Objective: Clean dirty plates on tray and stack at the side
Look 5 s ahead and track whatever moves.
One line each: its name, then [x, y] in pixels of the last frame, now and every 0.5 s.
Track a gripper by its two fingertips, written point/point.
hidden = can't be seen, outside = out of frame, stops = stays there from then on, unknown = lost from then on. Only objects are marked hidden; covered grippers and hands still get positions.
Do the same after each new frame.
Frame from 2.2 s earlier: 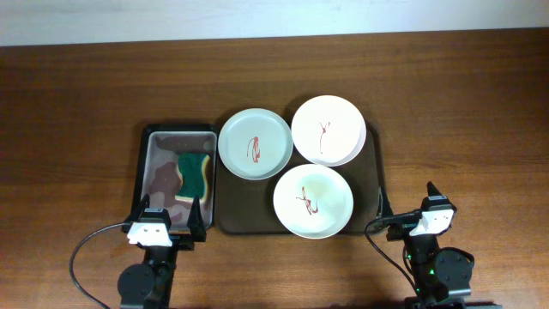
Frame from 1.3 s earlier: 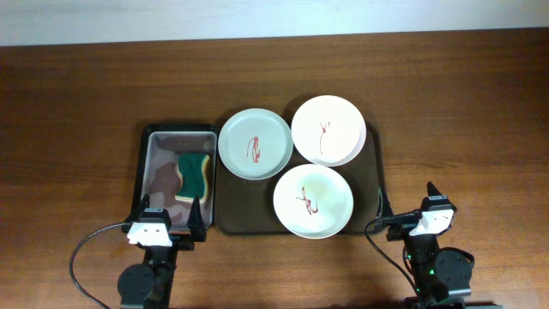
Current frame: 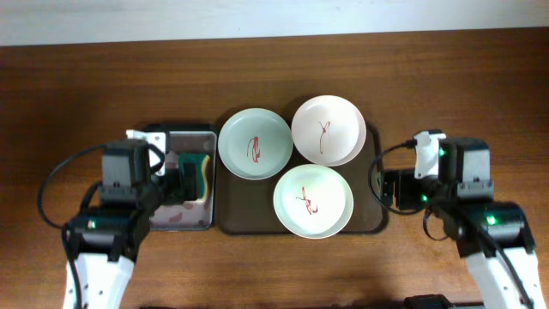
green and yellow sponge: [192, 177] [192, 177] [193, 177] [192, 175] [193, 186] [187, 167] [172, 114] [169, 113] [178, 157] [233, 172] [301, 184]
robot's left gripper: [145, 171]/[193, 170] [167, 166]/[201, 163] [189, 180]/[201, 179] [193, 175]/[193, 175] [194, 189]/[194, 189] [189, 167]/[189, 167] [168, 128]/[168, 128] [170, 128]/[170, 128] [178, 157]/[178, 157] [216, 166]/[216, 166] [312, 181]/[312, 181]
robot's right gripper: [378, 178]/[422, 174] [356, 173]/[395, 168] [356, 172]/[395, 167] [344, 183]/[362, 182] [350, 194]/[351, 194] stops

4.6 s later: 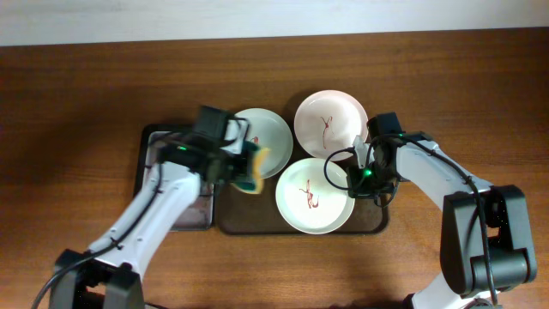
green and yellow sponge: [250, 170] [314, 188] [314, 187] [314, 186] [287, 188] [217, 163] [190, 175] [190, 182] stops
cream white plate: [315, 196] [315, 196] [314, 195] [314, 195] [313, 196] [313, 195] [327, 179] [326, 170] [327, 162] [356, 156] [418, 155]
robot's left gripper: [250, 168]/[250, 168] [317, 187]/[317, 187] [293, 188]/[293, 188] [318, 190]/[318, 190] [286, 192]/[286, 192] [221, 154]/[221, 154] [189, 176]/[189, 176] [180, 182]/[203, 179] stops
robot's right gripper: [351, 195]/[351, 195] [351, 195]/[351, 195] [348, 196]/[349, 196] [350, 197]/[350, 197] [348, 197]/[348, 197] [349, 195]/[350, 195] [367, 175]/[367, 175] [362, 161]/[362, 161] [361, 149]/[361, 149] [386, 149]/[386, 149] [451, 174]/[451, 174]

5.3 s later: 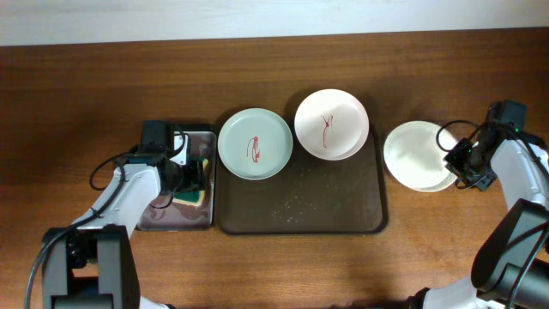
green and yellow sponge: [190, 182] [190, 179] [190, 178] [189, 183] [190, 184] [193, 185] [194, 185] [194, 185] [194, 184] [186, 165] [170, 123]
pale blue plate: [255, 144] [255, 144] [255, 144] [255, 144] [255, 144] [255, 144] [255, 144] [254, 144] [263, 159] [277, 181] [277, 181]
robot's left gripper: [180, 183]/[204, 180] [190, 179]/[192, 179] [177, 178]/[202, 175] [191, 192]/[191, 192] [176, 184]/[202, 181] [195, 186]/[196, 186] [195, 186]/[195, 186] [195, 186]/[195, 186] [195, 186]/[195, 186] [190, 170]/[190, 170] [169, 135]/[169, 135]
robot's right gripper: [452, 170]/[460, 176] [376, 159]/[395, 166] [368, 161]/[387, 166] [368, 161]/[387, 166] [368, 161]/[387, 166] [367, 161]/[385, 166] [299, 133]/[320, 129] [284, 145]/[297, 146] [295, 169]/[295, 169] [315, 186]/[315, 186] [315, 185]/[315, 185]

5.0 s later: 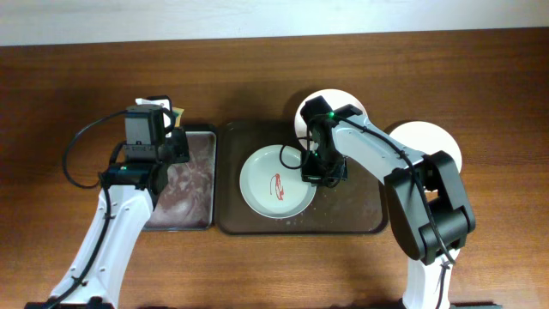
green and yellow sponge: [169, 122] [187, 150] [240, 172] [270, 170] [264, 172] [260, 177] [256, 185] [276, 192] [272, 187] [209, 171] [193, 175]
pale blue plate: [277, 181] [277, 181] [276, 177] [274, 173] [273, 173] [272, 177] [271, 183] [272, 182] [272, 175] [272, 176] [309, 161]
robot's left gripper: [170, 135]/[170, 135] [186, 169]/[186, 169] [234, 162]/[234, 162] [278, 178]/[278, 178] [267, 175]/[267, 175] [291, 182]/[291, 182] [256, 179]/[256, 179] [282, 195]/[282, 195] [274, 186]/[274, 186] [208, 168]/[208, 168] [191, 175]/[191, 175]
robot's right gripper: [315, 185]/[315, 185] [315, 185]/[315, 185] [310, 178]/[310, 178] [309, 178]/[310, 178] [309, 178]/[309, 178] [309, 179]/[309, 179] [307, 180]/[307, 180] [309, 181]/[309, 181] [308, 180]/[308, 180] [307, 181]/[309, 181] [346, 159]/[346, 159]

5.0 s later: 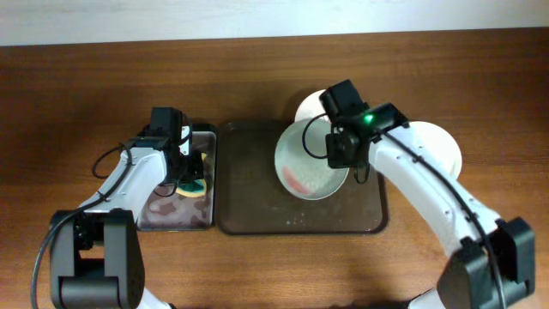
green and yellow sponge: [192, 175] [192, 175] [192, 175] [192, 175] [192, 175] [192, 175] [192, 175] [192, 175] [192, 175] [188, 162] [182, 146]
pale blue plate: [311, 160] [309, 143] [317, 137] [367, 118] [427, 142] [423, 155] stops
pale pink plate: [332, 124] [332, 124] [332, 124] [332, 124] [332, 124] [332, 124] [324, 136] [305, 164] [298, 168] stops
robot's left gripper: [191, 175]/[191, 175] [192, 175]/[192, 175] [192, 175]/[192, 175] [192, 176]/[192, 176] [192, 176]/[192, 176] [192, 176]/[192, 176] [192, 176]/[192, 176] [192, 176]/[192, 176] [192, 176]/[192, 176] [185, 150]/[185, 150] [171, 123]/[171, 123]
robot's right gripper: [348, 157]/[349, 157] [346, 136]/[346, 136] [346, 135]/[346, 135] [407, 128]/[408, 128] [455, 168]/[461, 173] [370, 117]/[396, 119] [358, 127]/[369, 128] [348, 162]/[348, 162] [333, 167]/[336, 167] [332, 170]/[332, 170] [332, 170]/[332, 170]

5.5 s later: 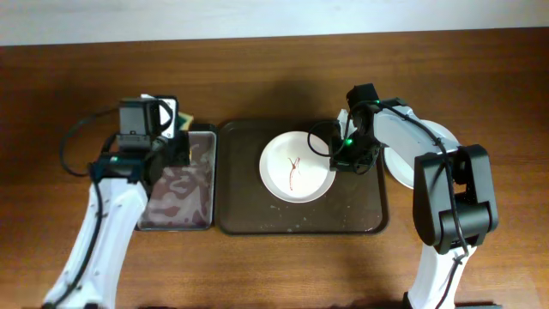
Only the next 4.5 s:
green and yellow sponge: [176, 129] [209, 162] [239, 167] [269, 173] [280, 163] [267, 163] [222, 157] [188, 172] stops
robot's left gripper: [173, 139]/[173, 139] [239, 146]/[239, 146] [302, 160]/[302, 160] [273, 176]/[273, 176] [293, 163]/[293, 163] [268, 165]/[268, 165] [208, 151]/[208, 151] [171, 178]/[203, 175] [175, 192]/[200, 189] [168, 187]/[200, 183]

